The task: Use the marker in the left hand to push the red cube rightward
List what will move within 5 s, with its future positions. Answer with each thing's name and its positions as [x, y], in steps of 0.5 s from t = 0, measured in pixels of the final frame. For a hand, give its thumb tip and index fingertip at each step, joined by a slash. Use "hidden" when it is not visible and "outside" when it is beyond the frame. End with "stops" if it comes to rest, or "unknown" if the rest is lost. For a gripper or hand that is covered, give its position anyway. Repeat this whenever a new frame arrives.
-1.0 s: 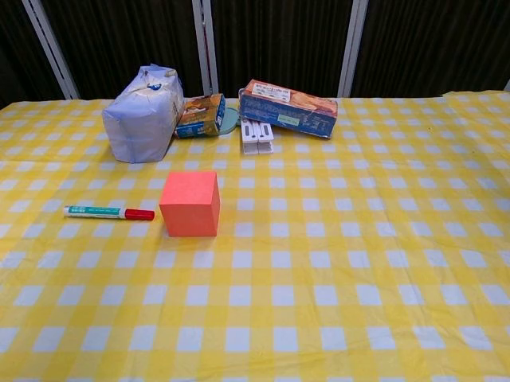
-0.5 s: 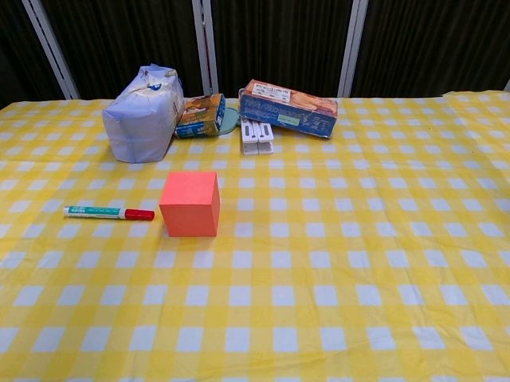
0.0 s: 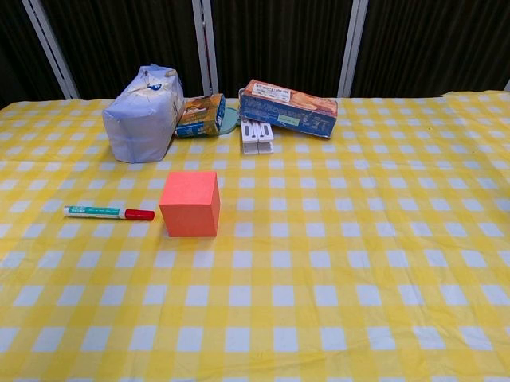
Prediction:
green and white marker with red cap: [109, 213] [109, 213] [109, 213] [109, 213] [109, 212] [116, 204] [172, 207] [175, 206] [193, 211] [245, 216] [249, 208]
red cube: [190, 204] [190, 204] [190, 204] [190, 204] [190, 204] [190, 204] [237, 210] [253, 213] [263, 215] [319, 223] [331, 225]
grey robot hand with black fingers: outside outside [73, 207]/[80, 184] [86, 216]/[92, 195] [96, 218]/[97, 207] [104, 212]/[104, 201] [159, 214]/[159, 204] [160, 213]/[161, 202] [178, 217]/[180, 207] [230, 222]/[231, 211] [232, 213]/[233, 203]

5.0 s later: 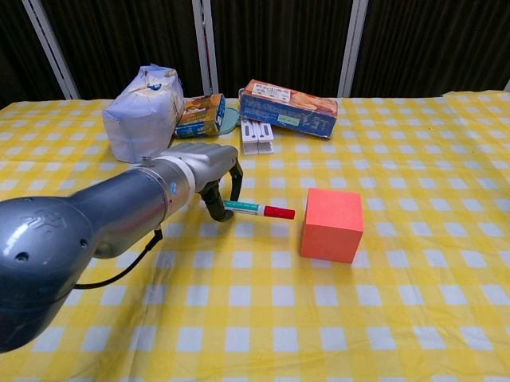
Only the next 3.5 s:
green and white marker with red cap: [249, 208] [265, 215] [298, 221] [312, 221] [229, 181] [120, 179] [108, 212] [110, 220]
red cube: [331, 225] [341, 227] [375, 234] [399, 239] stops
grey robot hand with black fingers: [232, 213]/[233, 203] [249, 220]/[250, 210] [281, 226]/[281, 215] [294, 228]/[295, 216] [213, 188]/[215, 177] [106, 187]/[108, 176] [78, 202]/[87, 180] [31, 186]/[17, 146]

